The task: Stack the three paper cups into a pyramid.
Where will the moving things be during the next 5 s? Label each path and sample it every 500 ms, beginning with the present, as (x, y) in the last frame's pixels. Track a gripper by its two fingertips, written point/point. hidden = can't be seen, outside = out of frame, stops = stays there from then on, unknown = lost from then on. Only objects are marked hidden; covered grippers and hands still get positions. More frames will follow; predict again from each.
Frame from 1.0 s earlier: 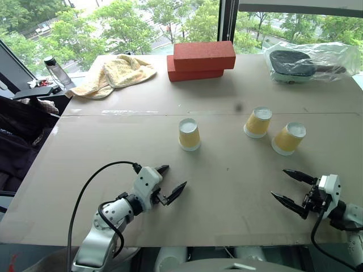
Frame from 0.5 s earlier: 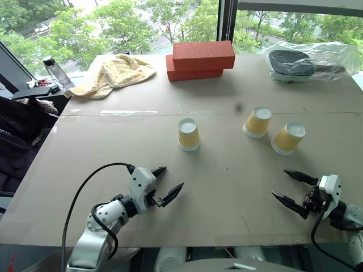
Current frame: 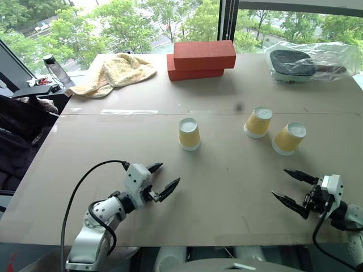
yellow paper cup: (189, 135) (191, 133) (194, 131) (204, 138) (231, 146) (230, 146) stops
yellow paper cup: (291, 139) (291, 139) (291, 139) (291, 139) (291, 139) (291, 139) (291, 139) (284, 141) (268, 145) (251, 150) (251, 150)
left gripper: (163, 163)/(180, 177) (174, 135)/(192, 148) (192, 114)/(209, 129) (204, 121)/(218, 133) (235, 130)/(247, 145) (218, 129)/(228, 149) (200, 128)/(208, 152) (192, 126)/(200, 152) (189, 125)/(198, 152) (187, 125)/(196, 152) (188, 122)/(198, 150)
right gripper: (284, 169)/(272, 192) (283, 158)/(271, 182) (286, 146)/(272, 171) (286, 146)/(271, 171) (292, 145)/(276, 169) (300, 136)/(281, 154) (308, 127)/(286, 139) (302, 125)/(280, 134) (283, 131)/(263, 142) (263, 137)/(245, 149) (270, 128)/(254, 145)

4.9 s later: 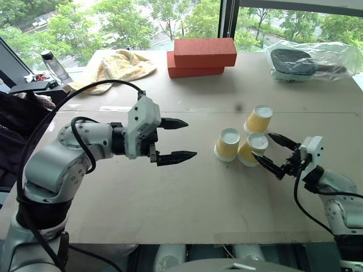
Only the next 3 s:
yellow paper cup: (259, 122) (259, 122) (259, 122) (261, 117) (257, 114) (252, 124) (251, 128)
left gripper: (189, 125)/(197, 153) (187, 110)/(199, 137) (183, 104)/(197, 128) (183, 106)/(198, 130) (188, 110)/(201, 137) stops
right gripper: (268, 133)/(251, 151) (281, 109)/(264, 121) (265, 106)/(248, 119) (270, 102)/(254, 113) (271, 96)/(253, 111) (258, 103)/(247, 123) (258, 106)/(250, 128)

